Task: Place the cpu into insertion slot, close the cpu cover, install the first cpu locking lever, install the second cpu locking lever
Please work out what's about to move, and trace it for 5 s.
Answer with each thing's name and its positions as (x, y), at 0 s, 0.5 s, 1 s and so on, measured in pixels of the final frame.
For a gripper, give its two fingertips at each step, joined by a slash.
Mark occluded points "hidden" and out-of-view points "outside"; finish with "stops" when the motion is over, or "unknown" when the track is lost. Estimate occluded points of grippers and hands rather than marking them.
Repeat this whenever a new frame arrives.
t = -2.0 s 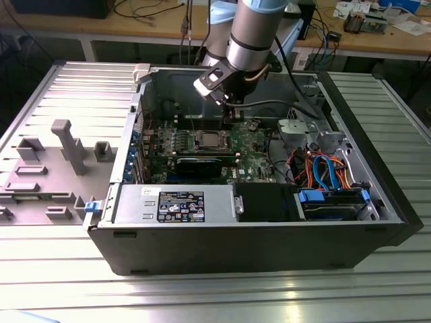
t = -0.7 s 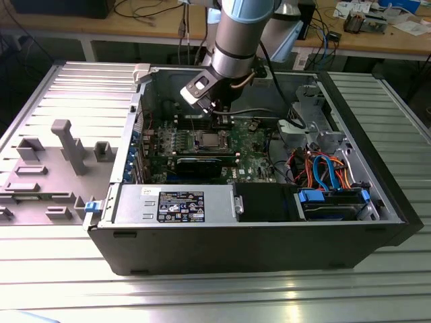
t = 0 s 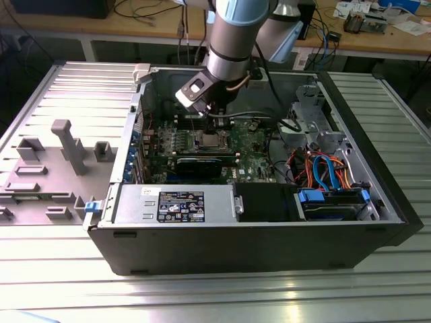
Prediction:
gripper: (209, 133)/(209, 133) (207, 136)/(207, 135) (205, 137)/(205, 137) (204, 139)/(204, 139) (203, 140)/(203, 140) (203, 140)/(203, 140) (203, 141)/(203, 141) (203, 142)/(203, 142) (204, 140)/(204, 140) (207, 138)/(207, 137) (210, 135)/(210, 135)

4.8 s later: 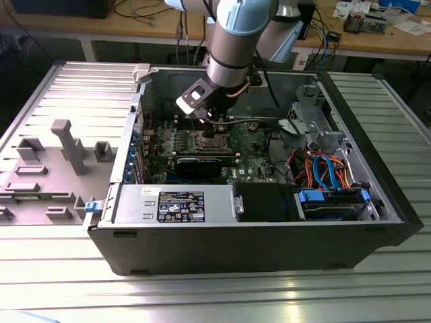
gripper: (209, 136)/(209, 136) (211, 132)/(211, 132) (211, 127)/(211, 126) stops

